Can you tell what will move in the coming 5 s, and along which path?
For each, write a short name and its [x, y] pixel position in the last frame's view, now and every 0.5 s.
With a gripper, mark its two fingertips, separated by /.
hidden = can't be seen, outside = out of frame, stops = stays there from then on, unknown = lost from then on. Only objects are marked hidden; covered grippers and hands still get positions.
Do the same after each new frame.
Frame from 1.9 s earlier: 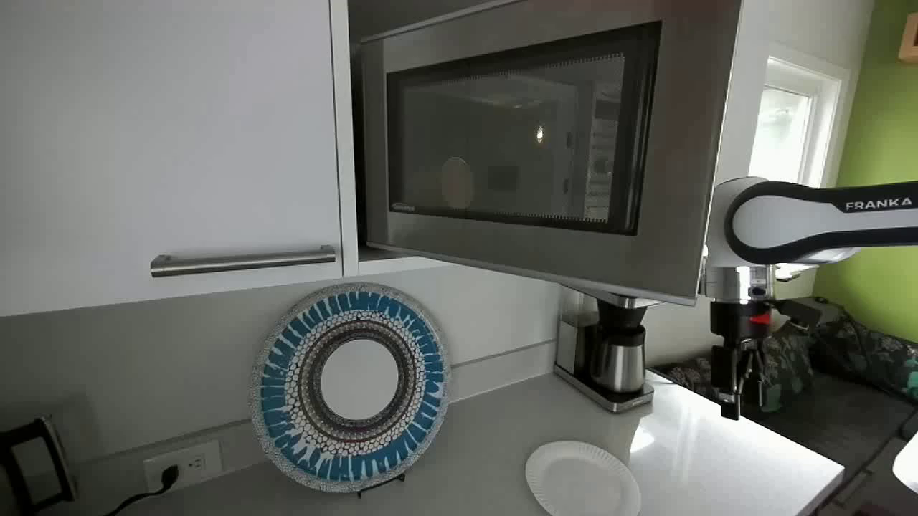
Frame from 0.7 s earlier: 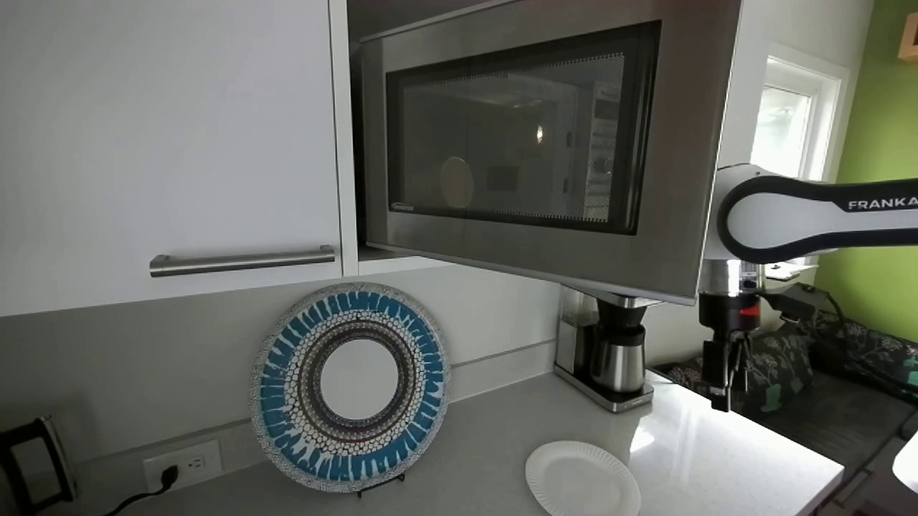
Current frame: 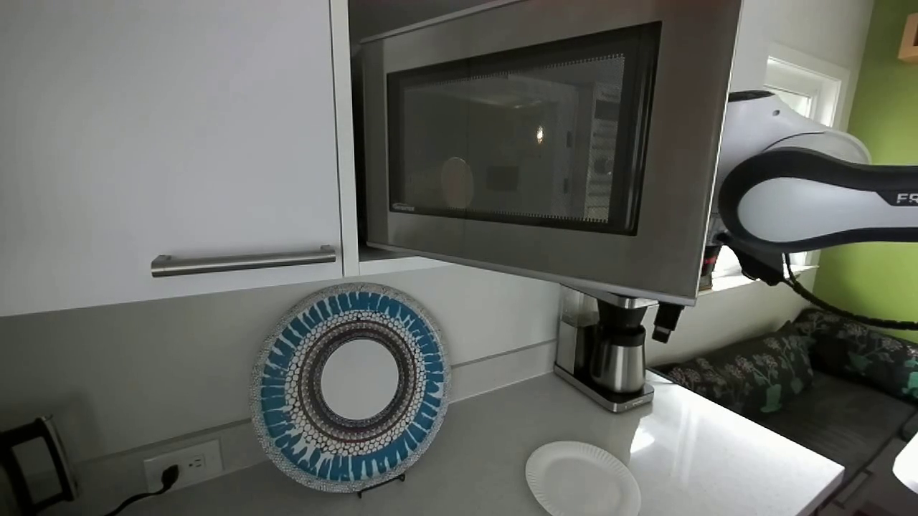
black robot gripper: [660, 340]/[680, 335] [650, 330]/[669, 325] [611, 301]/[631, 298] [579, 263]/[601, 265] [552, 229]/[574, 235] [541, 223]/[561, 230] [521, 219]/[541, 226] [500, 209]/[519, 216] [479, 198]/[498, 205] stops

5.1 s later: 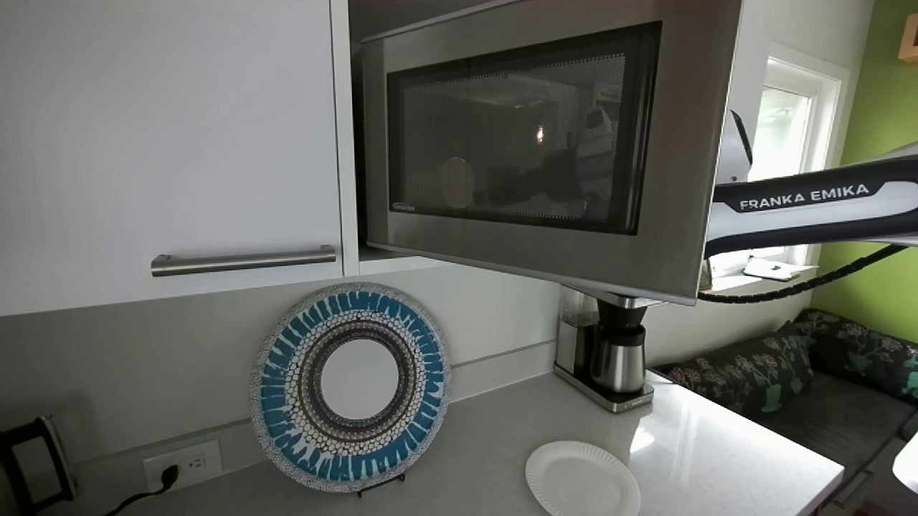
black robot gripper: [476, 196]/[495, 204] [465, 195]/[484, 201] [446, 195]/[468, 199] [455, 183]/[475, 190] [460, 174]/[480, 183] [448, 156]/[466, 173] [455, 141]/[469, 164] [462, 127]/[474, 156] [470, 115]/[478, 150] [474, 119]/[483, 153] [478, 124]/[487, 159]

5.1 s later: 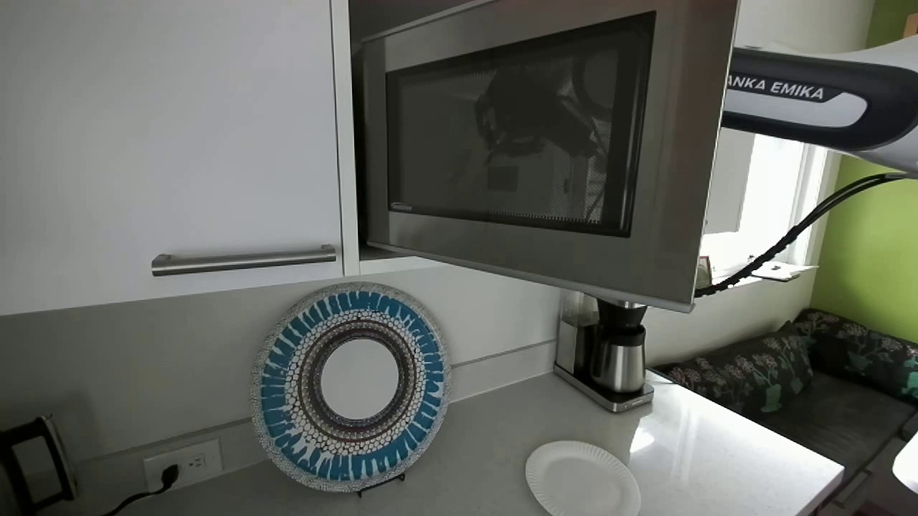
black robot gripper: [479, 129]/[488, 163] [498, 143]/[508, 186] [496, 143]/[506, 186] [488, 141]/[496, 184] [486, 140]/[495, 182] [478, 147]/[499, 180] [469, 154]/[503, 178] [470, 162]/[512, 187] [474, 172]/[522, 197] [476, 186]/[529, 204] [471, 186]/[522, 203]

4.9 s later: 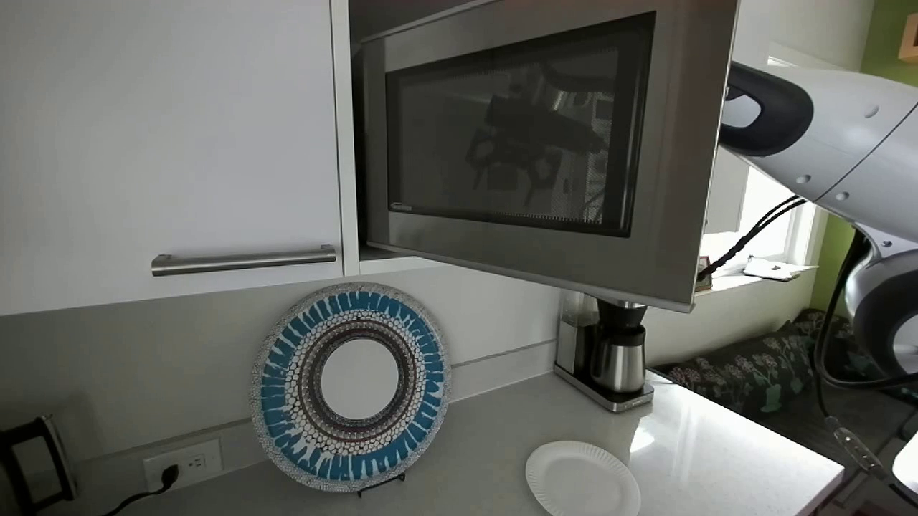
black robot gripper: [475, 186]/[526, 205] [448, 181]/[495, 193] [435, 181]/[482, 191] [443, 163]/[494, 179] [436, 172]/[488, 186] [424, 176]/[473, 190] [433, 182]/[473, 194] [439, 190]/[472, 196] [438, 188]/[471, 195] [446, 187]/[461, 200] [457, 169]/[467, 193]

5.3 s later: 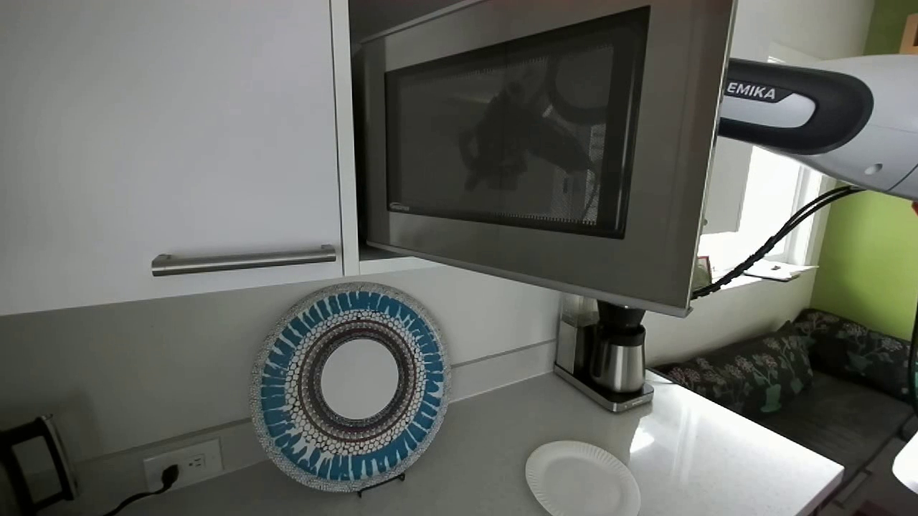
black robot gripper: [463, 158]/[472, 188] [463, 141]/[465, 172] [463, 124]/[459, 157] [467, 112]/[461, 140] [465, 117]/[472, 127] [464, 121]/[480, 118] [464, 122]/[478, 120] [465, 123]/[475, 123] [466, 123]/[473, 127] [476, 143]/[481, 148] [475, 157]/[481, 162]

